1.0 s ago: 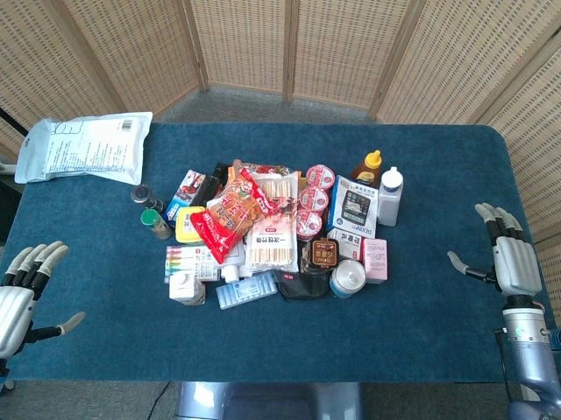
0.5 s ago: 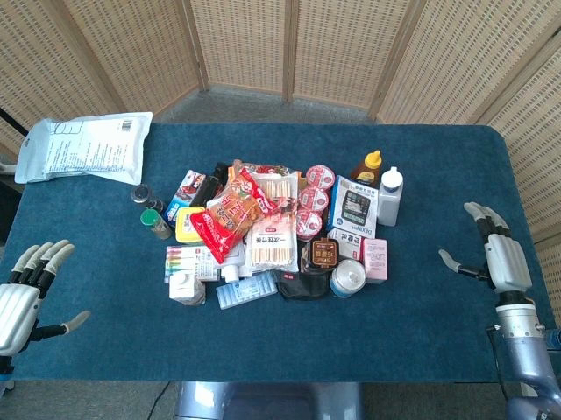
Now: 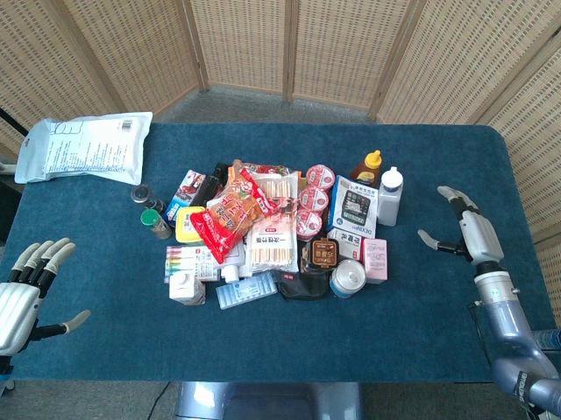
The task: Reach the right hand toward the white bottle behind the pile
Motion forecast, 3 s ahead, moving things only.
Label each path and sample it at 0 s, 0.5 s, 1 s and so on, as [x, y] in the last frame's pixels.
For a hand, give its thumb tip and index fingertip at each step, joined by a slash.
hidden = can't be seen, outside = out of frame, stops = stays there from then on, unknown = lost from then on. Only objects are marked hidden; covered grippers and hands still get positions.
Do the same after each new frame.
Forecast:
white plastic bottle: [389, 197] [389, 197] [389, 197] [386, 196] [388, 194] [405, 188] [416, 181]
right robot hand: [420, 231]/[439, 188] [403, 218]/[419, 181] [391, 212]/[404, 180] [383, 210]/[393, 177] [384, 208]/[390, 173] [398, 204]/[408, 172] [408, 199]/[421, 166]

